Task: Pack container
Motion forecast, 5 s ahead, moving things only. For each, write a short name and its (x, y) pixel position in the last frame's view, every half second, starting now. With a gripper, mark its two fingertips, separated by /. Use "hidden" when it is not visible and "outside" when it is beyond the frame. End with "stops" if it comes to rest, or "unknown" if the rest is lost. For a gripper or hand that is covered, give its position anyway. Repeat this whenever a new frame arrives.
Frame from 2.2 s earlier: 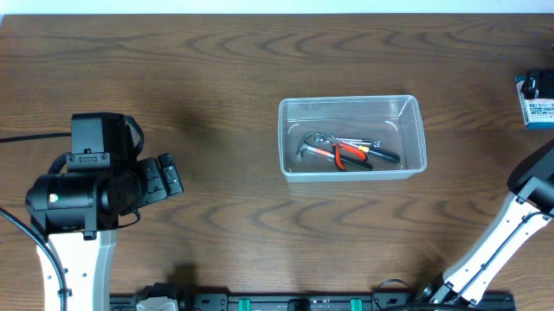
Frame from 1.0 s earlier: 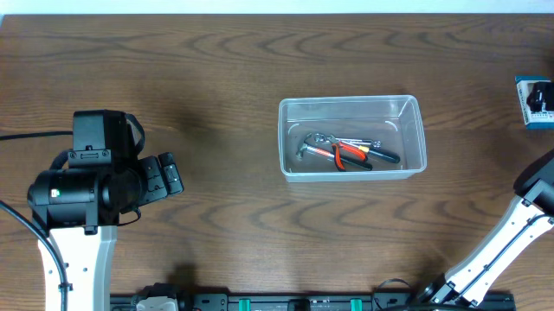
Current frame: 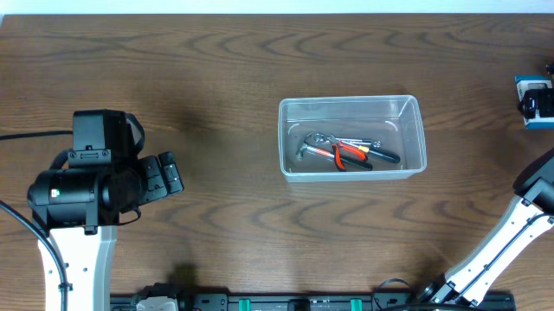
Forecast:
blue and white box: (538, 102) (538, 102) (538, 102) (540, 102) (536, 97) (528, 88) (500, 17) (395, 17) (380, 46) (365, 75) (352, 102)
right gripper: (521, 109)/(548, 69) (519, 111)/(545, 72) (520, 109)/(545, 75) (524, 105)/(546, 77) (520, 100)/(543, 73) (513, 92)/(537, 66) (492, 33)/(502, 10) (395, 33)/(405, 10) (382, 60)/(389, 38) (370, 87)/(374, 65) (359, 114)/(360, 92)

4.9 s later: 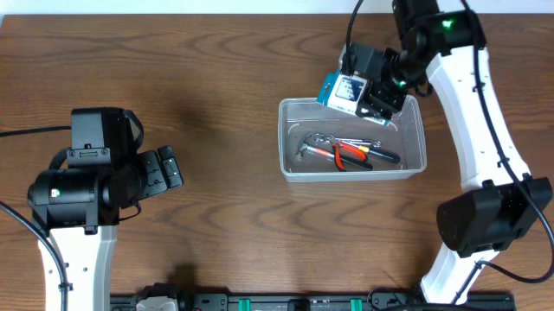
blue and white box: (353, 98) (348, 122) (345, 135) (345, 137) (347, 131) (348, 127) stops
right gripper: (360, 109)/(361, 86) (353, 132)/(357, 112) (350, 143)/(355, 125) (377, 138)/(393, 116) (423, 123)/(459, 92) (453, 117)/(504, 83) (415, 149)/(470, 133) (406, 161)/(463, 144) (405, 167)/(463, 147) (410, 169)/(471, 152) (419, 168)/(484, 159)

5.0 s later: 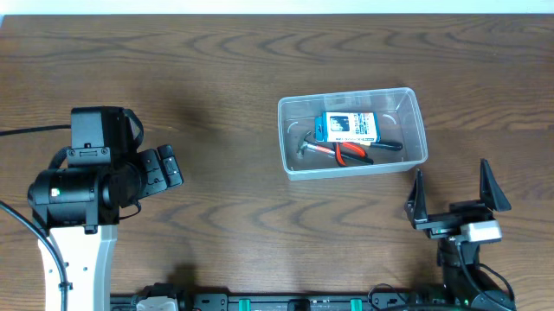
left gripper: (130, 138)/(176, 173) (130, 138)/(176, 173) (130, 138)/(176, 173) (130, 138)/(176, 173) (130, 138)/(176, 173) (130, 138)/(176, 173) (127, 143)/(174, 176) (118, 155)/(170, 183) (95, 204)/(157, 194) (102, 185)/(164, 175) (114, 175)/(177, 172)
right gripper: (419, 168)/(484, 159) (412, 169)/(472, 160) (397, 173)/(449, 164) (394, 176)/(444, 167) (403, 172)/(451, 169) stops

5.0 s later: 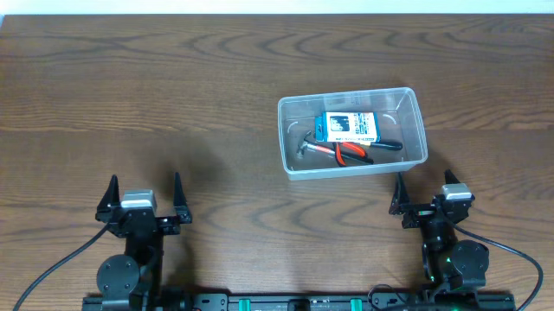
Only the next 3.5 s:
left gripper: (114, 175)/(177, 172) (124, 173)/(184, 173) (130, 173)/(188, 173) stops

